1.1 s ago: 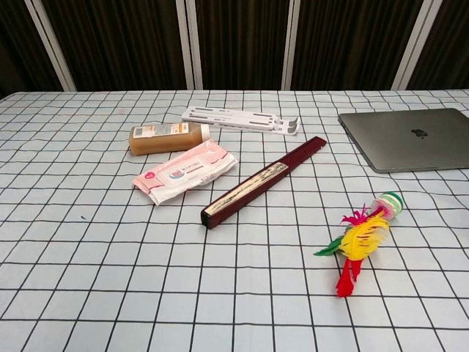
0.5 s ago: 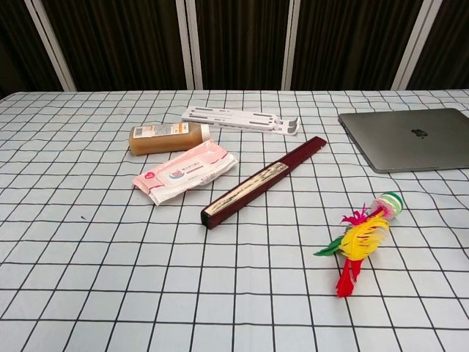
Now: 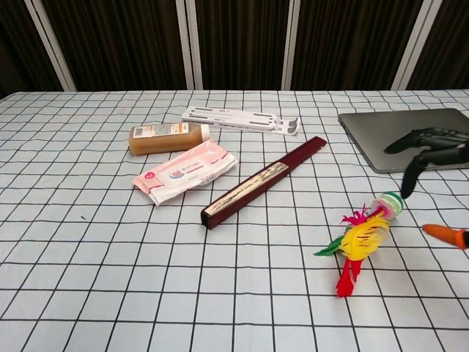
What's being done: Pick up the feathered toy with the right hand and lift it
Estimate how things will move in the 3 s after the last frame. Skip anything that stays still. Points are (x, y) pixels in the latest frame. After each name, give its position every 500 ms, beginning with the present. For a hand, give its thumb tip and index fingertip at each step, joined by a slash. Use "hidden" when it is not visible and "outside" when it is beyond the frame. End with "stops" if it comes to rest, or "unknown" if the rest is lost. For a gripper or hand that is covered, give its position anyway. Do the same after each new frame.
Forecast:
colorful feathered shuttlecock: (363, 236) (363, 236) (364, 235) (364, 235) (364, 233) (373, 211) (387, 177)
right robot hand: (424, 228)/(405, 197) (339, 259)/(326, 231) (337, 260)/(325, 230) (339, 263)/(327, 234) (339, 254)/(337, 240) (357, 205)/(362, 201) (387, 134)/(392, 131)

